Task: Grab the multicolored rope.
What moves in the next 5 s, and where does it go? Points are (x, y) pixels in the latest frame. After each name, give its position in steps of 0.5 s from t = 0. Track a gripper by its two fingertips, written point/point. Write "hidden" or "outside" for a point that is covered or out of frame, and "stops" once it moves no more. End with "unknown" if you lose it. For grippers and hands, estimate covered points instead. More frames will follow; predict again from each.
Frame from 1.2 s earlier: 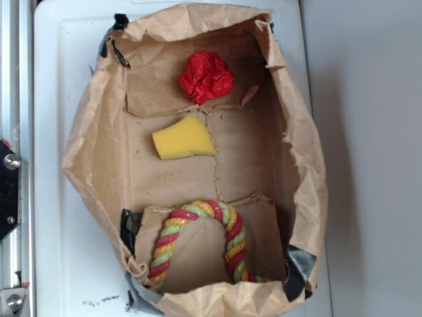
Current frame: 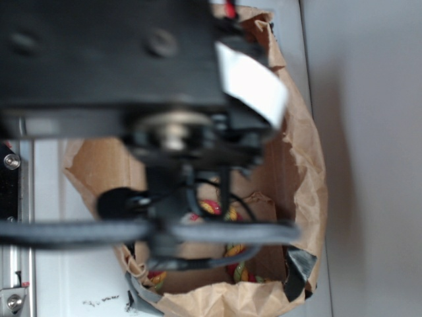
black robot gripper: (188, 63)/(178, 168) (225, 96)/(213, 187) (239, 132)/(225, 212) (220, 173)/(204, 247) (212, 184)/(195, 254) (215, 183)/(199, 253) (214, 183)/(198, 250) (204, 187)/(188, 251) (192, 199)/(175, 256) (189, 210)/(181, 236) (175, 213)/(169, 232)

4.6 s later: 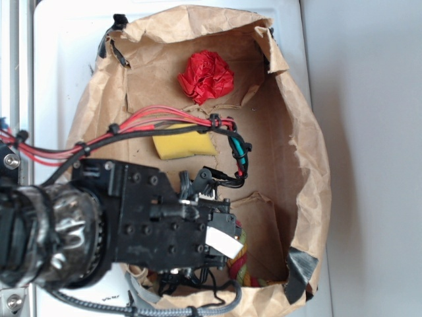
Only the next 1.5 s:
multicolored rope: (203, 241) (194, 242) (180, 219) (157, 195)
black robot gripper: (189, 213)/(183, 232) (172, 213)/(166, 232) (146, 189)/(143, 210) (115, 163)/(113, 189)

